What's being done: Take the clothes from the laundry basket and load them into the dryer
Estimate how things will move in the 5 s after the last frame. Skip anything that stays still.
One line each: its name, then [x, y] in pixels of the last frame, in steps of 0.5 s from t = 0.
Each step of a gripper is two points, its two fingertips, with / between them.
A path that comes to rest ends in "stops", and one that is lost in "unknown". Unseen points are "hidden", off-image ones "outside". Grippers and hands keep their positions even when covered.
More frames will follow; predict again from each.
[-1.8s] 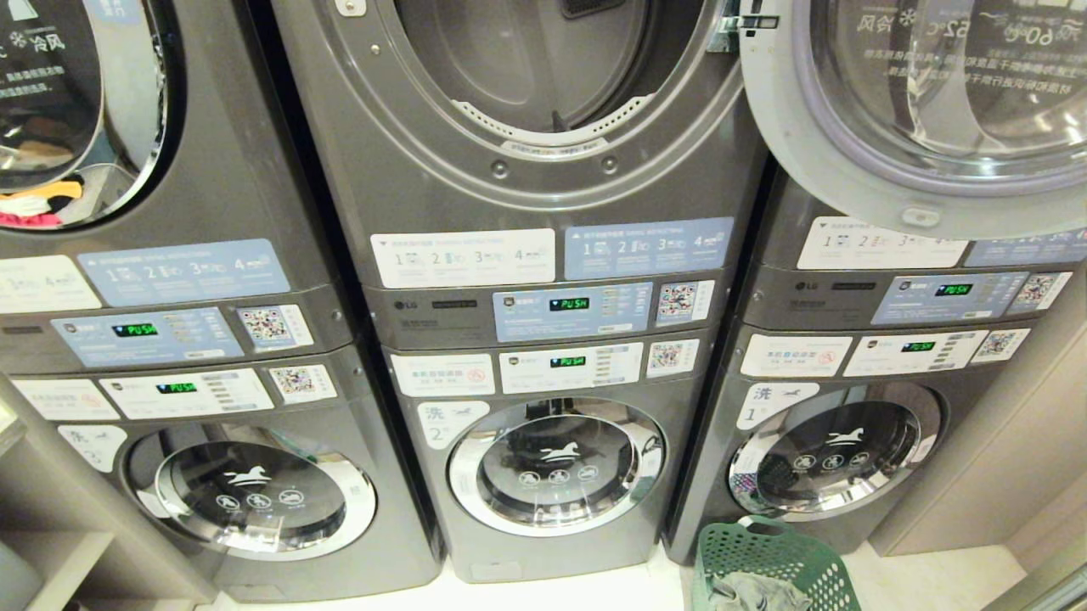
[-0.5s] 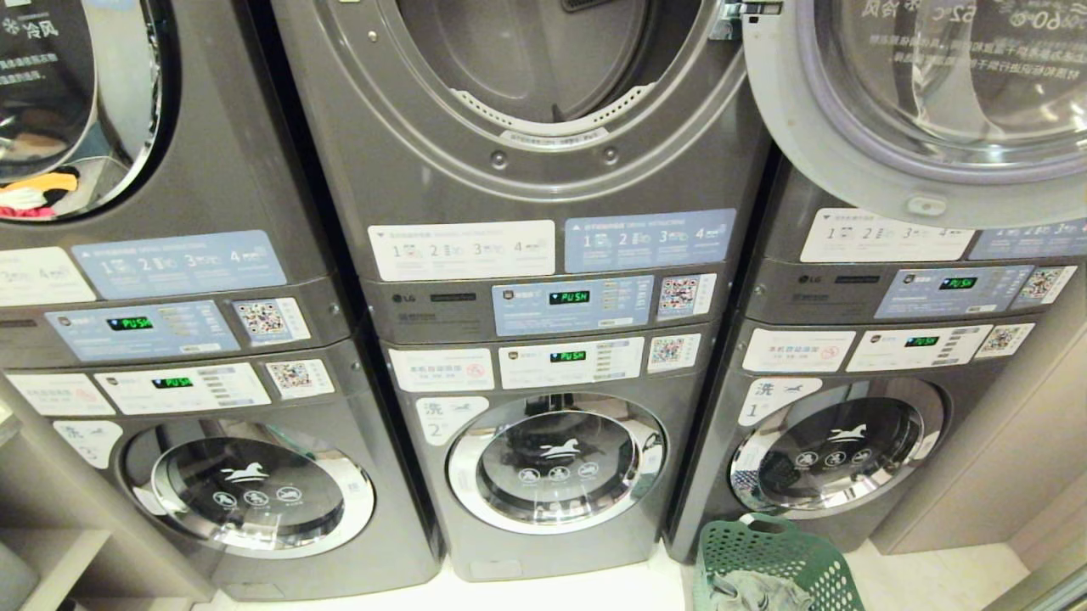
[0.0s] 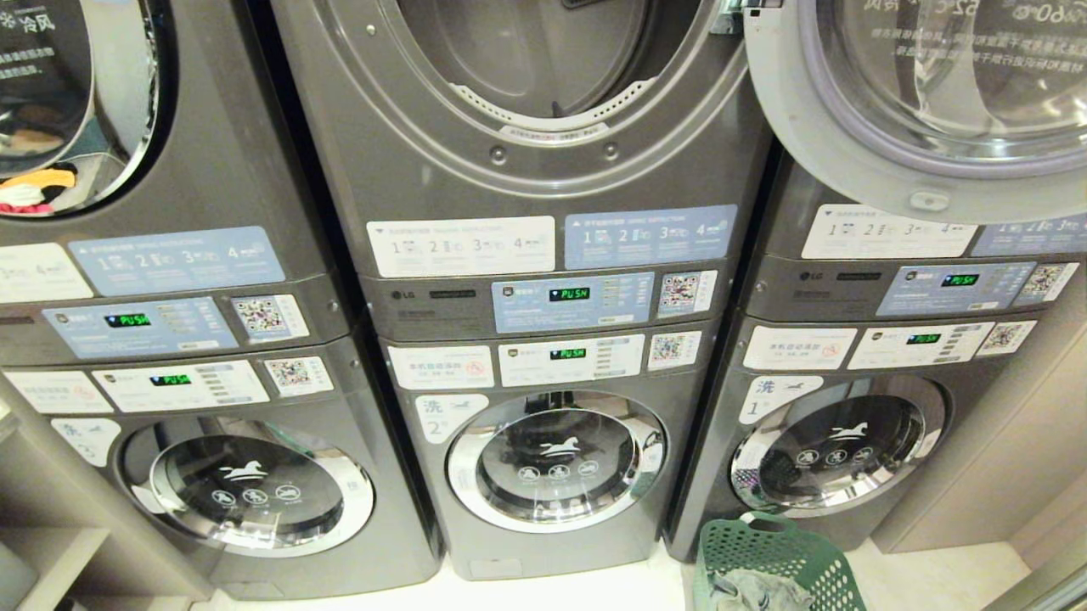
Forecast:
gray garment: [759, 594] [761, 592] [763, 592] hidden hidden hidden hidden hidden hidden [790, 605] [805, 599]
green perforated laundry basket: [774, 579] [776, 577] [778, 575] [788, 586] [797, 595] [797, 594] [801, 592] [806, 590] [812, 588] [818, 585] [832, 577]

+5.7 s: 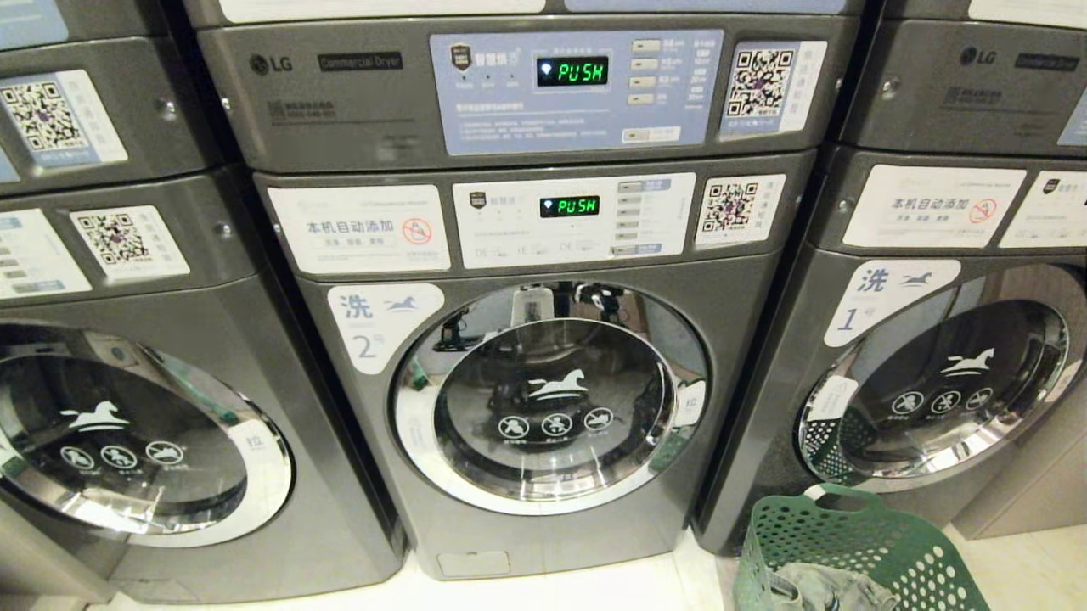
gray garment: [829, 591] [849, 568] [870, 545] [885, 525] [900, 509] [916, 492] [934, 476] [942, 469] stops
green perforated laundry basket: [854, 565] [880, 547] [905, 528] [925, 511] [937, 495] [949, 480] [958, 469] stops
robot's right gripper: outside outside outside outside outside outside outside outside [1051, 551]/outside [981, 494]/outside [998, 487]/outside

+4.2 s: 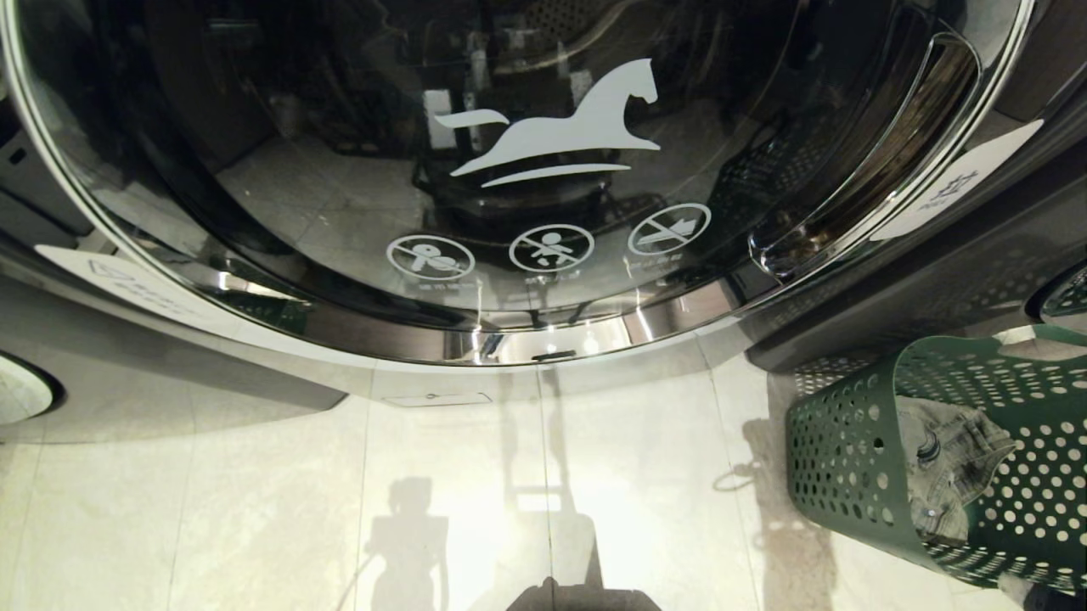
robot's right gripper: [1001, 555]/outside [985, 478]/outside [1025, 467]/outside [1026, 477]/outside [995, 506]/[1008, 514] [938, 496]/[946, 500] [888, 455]/[937, 475] [862, 424]/[921, 446] [857, 415]/[922, 437] [853, 418]/[902, 434] [877, 426]/[883, 428]

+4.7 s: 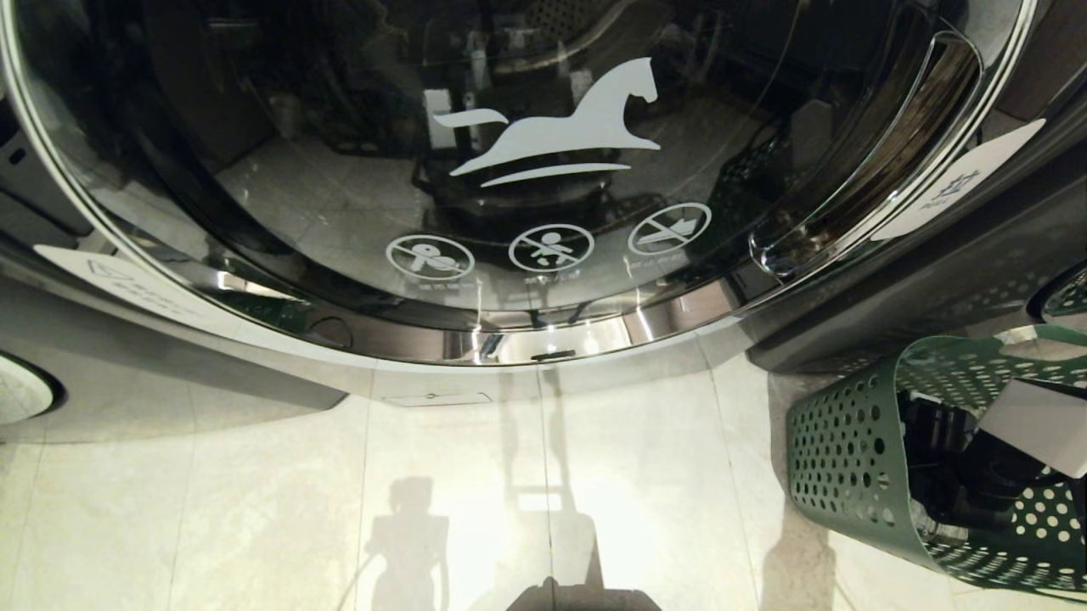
gray garment: [943, 468] [949, 455] [955, 442] [968, 437] [994, 450] [995, 516] [998, 547] [997, 550] [997, 550] [989, 553] [969, 562]
green perforated laundry basket: [963, 463] [963, 463] [963, 463] [963, 463] [963, 463] [960, 470] [951, 487] [946, 494] [946, 494] [939, 495] [926, 500]
robot's right gripper: [858, 421]/[894, 433] [882, 428]/[887, 430] [920, 420]/[927, 423] [1008, 393]/[1016, 396] [1060, 406]/[1070, 405] [1082, 545]/outside outside outside outside stops

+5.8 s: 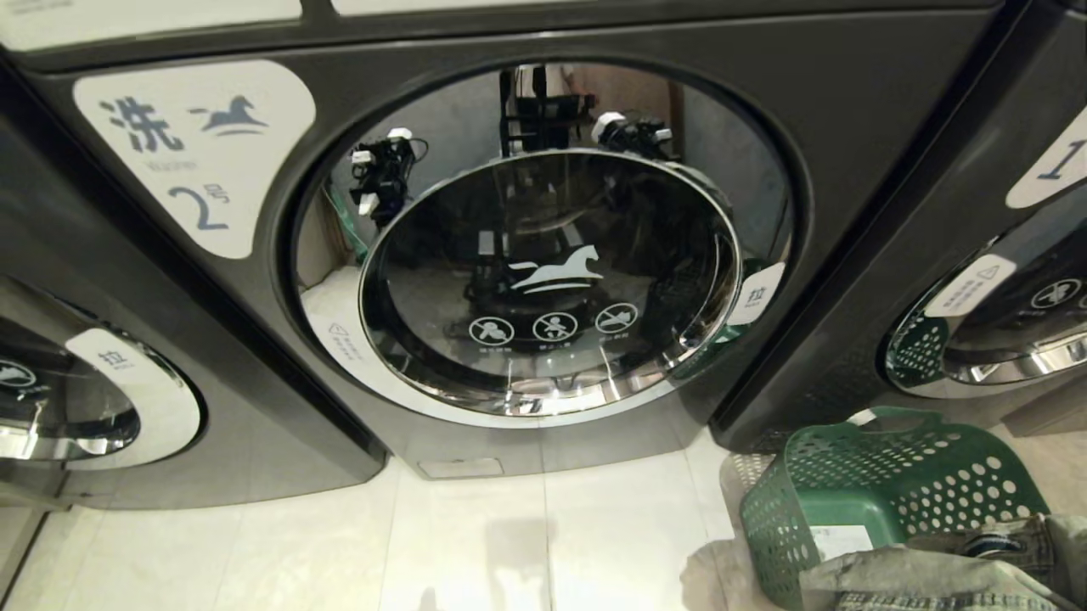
gray garment: [948, 580] [951, 582] [959, 583] [967, 585] stops
green perforated laundry basket: [890, 523] [856, 544] [830, 563] [813, 578] [800, 585] [794, 589] [790, 591] stops

